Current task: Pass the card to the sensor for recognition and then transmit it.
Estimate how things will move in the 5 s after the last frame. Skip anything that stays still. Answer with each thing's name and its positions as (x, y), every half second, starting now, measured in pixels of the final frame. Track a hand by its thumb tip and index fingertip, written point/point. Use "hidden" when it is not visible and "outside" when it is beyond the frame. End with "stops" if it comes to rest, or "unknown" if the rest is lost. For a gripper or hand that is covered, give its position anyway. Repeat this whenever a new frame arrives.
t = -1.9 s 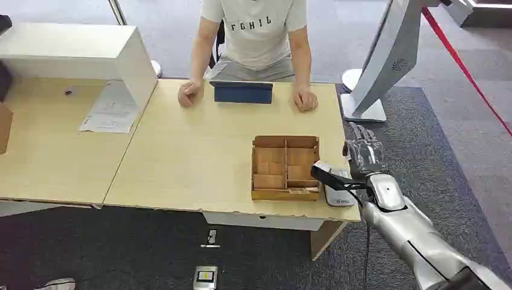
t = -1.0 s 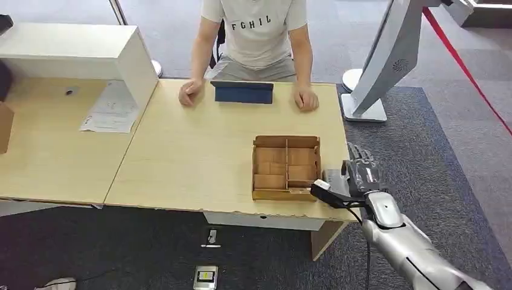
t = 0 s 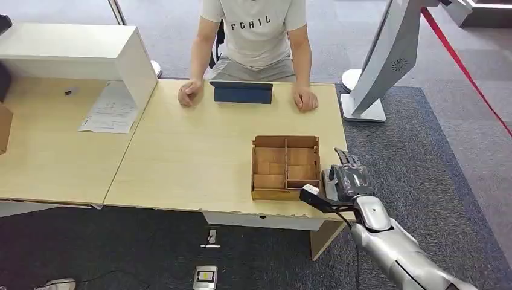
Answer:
robot hand: (331, 171)/(335, 166) (330, 171)/(334, 166) (330, 171)/(334, 166) (333, 150)/(336, 144) (327, 113)/(330, 108) (309, 103)/(312, 97) (285, 111)/(286, 105) (280, 115)/(281, 109) (283, 121)/(285, 106) (283, 130)/(287, 101) (282, 139)/(290, 96)
human hand on the right: (297, 103)/(302, 109) (297, 103)/(302, 109) (298, 103)/(302, 109) (298, 103)/(302, 109) (298, 103)/(302, 108) (292, 87)/(299, 91) (275, 93)/(281, 99) (270, 107)/(277, 112) (280, 103)/(288, 105) (292, 93)/(300, 96) (305, 83)/(312, 86)

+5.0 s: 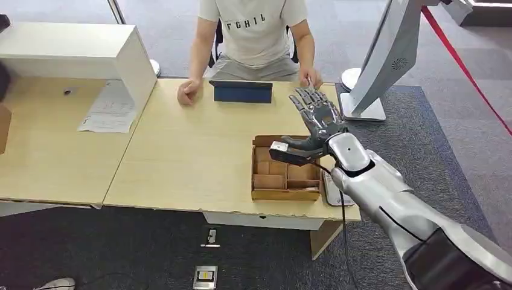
pale blue card: (310, 83) (301, 89) (296, 93) stops
robot hand: (282, 139)/(290, 96) (296, 145)/(307, 108) (312, 147)/(326, 113) (342, 144)/(360, 111) (383, 161)/(402, 131) (407, 182)/(419, 160) (419, 172)/(420, 155) (431, 162)/(421, 150) (418, 163)/(405, 146) (387, 173)/(377, 143) (356, 182)/(349, 140)
human hand on the right: (305, 83)/(312, 86) (296, 90)/(307, 95) (291, 96)/(303, 100) stops

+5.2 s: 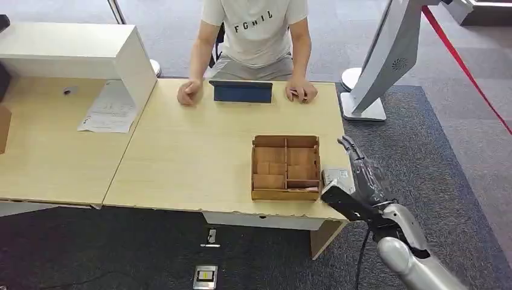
robot hand: (344, 186)/(338, 139) (323, 197)/(321, 149) (302, 209)/(303, 159) (296, 210)/(296, 161) (289, 211)/(289, 164) (287, 213)/(287, 166) (290, 209)/(290, 165) (297, 206)/(297, 163) (299, 208)/(299, 165) (295, 211)/(294, 166) (296, 212)/(294, 167)

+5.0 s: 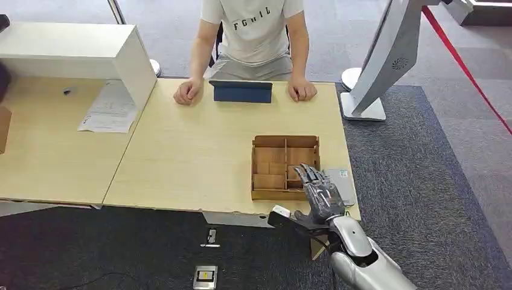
tan card: (302, 190) (302, 190) (302, 190) (301, 192) (298, 189) (294, 185) (293, 177) (294, 162) (296, 126) (297, 110) (305, 101)
robot hand: (296, 212)/(294, 167) (298, 213)/(296, 168) (302, 202)/(303, 180) (304, 196)/(303, 185) (302, 189)/(300, 182) (299, 181)/(295, 176) (299, 171)/(293, 166) (300, 157)/(294, 152) (303, 117)/(297, 114) (304, 97)/(298, 94) (307, 108)/(305, 89)
human hand on the right: (295, 99)/(302, 99) (295, 99)/(302, 99) (295, 99)/(302, 99) (295, 99)/(302, 99) (295, 98)/(302, 98) (295, 97)/(302, 98) (297, 93)/(303, 95) (299, 87)/(304, 91) (288, 83)/(294, 90) (286, 97)/(296, 108) (298, 93)/(306, 104)

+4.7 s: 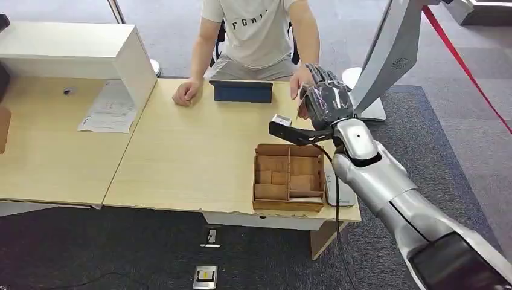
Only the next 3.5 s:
tan card: (301, 107) (307, 97) (306, 70) (300, 90) (301, 94) (302, 88) stops
robot hand: (306, 97)/(302, 95) (307, 115)/(307, 85) (295, 123)/(309, 83) (388, 131)/(403, 93) (440, 182)/(454, 151) (444, 247)/(458, 223) outside outside
human hand on the right: (293, 98)/(302, 113) (302, 90)/(309, 99) (305, 73)/(310, 72) (299, 86)/(304, 93) (298, 90)/(304, 98) (300, 86)/(308, 93) stops

